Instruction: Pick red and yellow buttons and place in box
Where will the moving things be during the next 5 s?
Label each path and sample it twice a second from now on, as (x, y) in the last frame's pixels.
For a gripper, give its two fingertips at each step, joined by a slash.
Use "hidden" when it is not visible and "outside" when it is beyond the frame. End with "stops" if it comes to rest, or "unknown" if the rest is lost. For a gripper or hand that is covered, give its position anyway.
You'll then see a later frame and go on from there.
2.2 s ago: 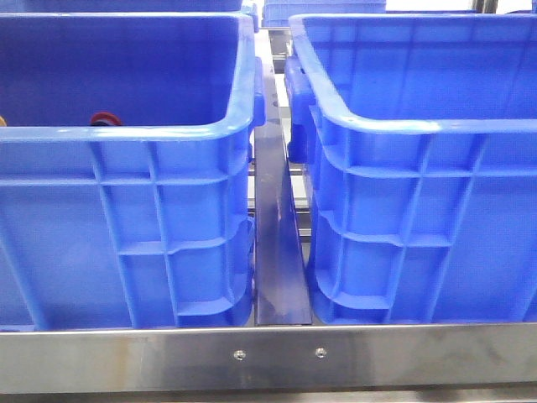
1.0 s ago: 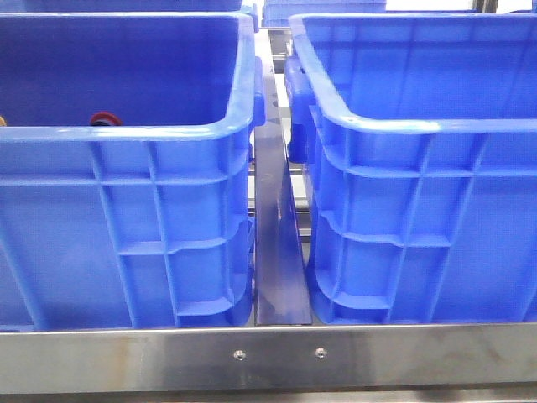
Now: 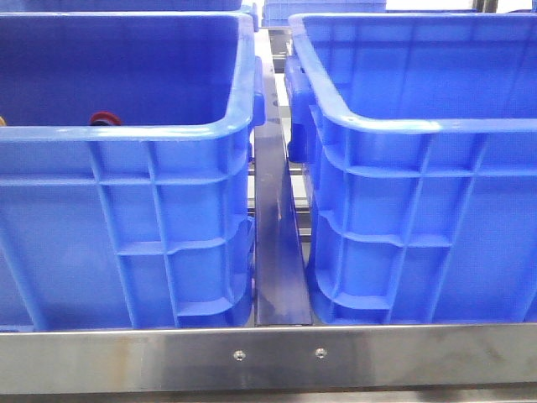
left gripper: outside outside (45, 118)/(109, 111) (65, 144)/(109, 136) (71, 139)/(99, 133) outside outside outside outside outside outside

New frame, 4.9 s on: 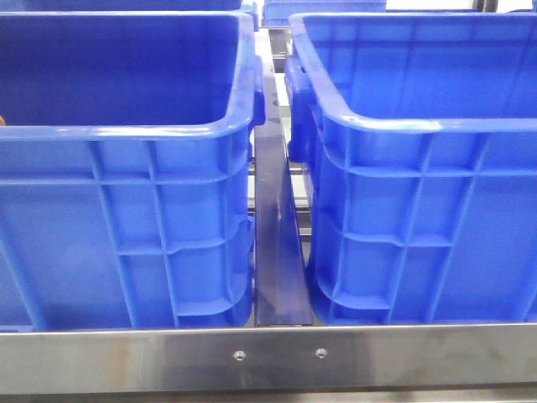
red push button: hidden hidden hidden hidden (300, 6) (328, 12) (423, 21) (472, 84) (446, 109) (440, 120) hidden
right gripper: outside outside outside outside outside outside outside (451, 53)/(488, 53) (423, 94)/(455, 92) (416, 111)/(450, 111) (407, 115)/(461, 118)

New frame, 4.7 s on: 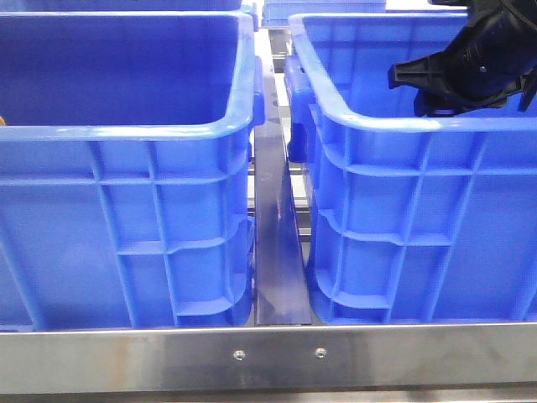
right gripper: (418, 113)/(453, 113) (400, 117)/(466, 121) (414, 20)/(482, 27) outside outside outside outside outside outside outside outside

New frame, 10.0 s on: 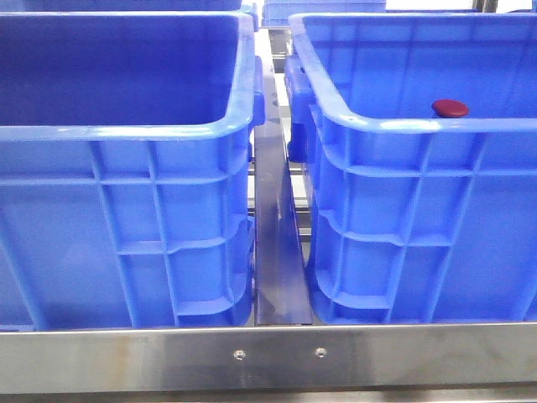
yellow push button: hidden hidden hidden (529, 98) (524, 107) (516, 118) (513, 119) (516, 118) (520, 117) hidden hidden
right gripper: outside outside outside (517, 71)/(535, 74) (508, 86)/(531, 88) (495, 107)/(525, 107) (492, 109)/(523, 109) (498, 93)/(528, 93) (508, 67)/(535, 67) outside outside

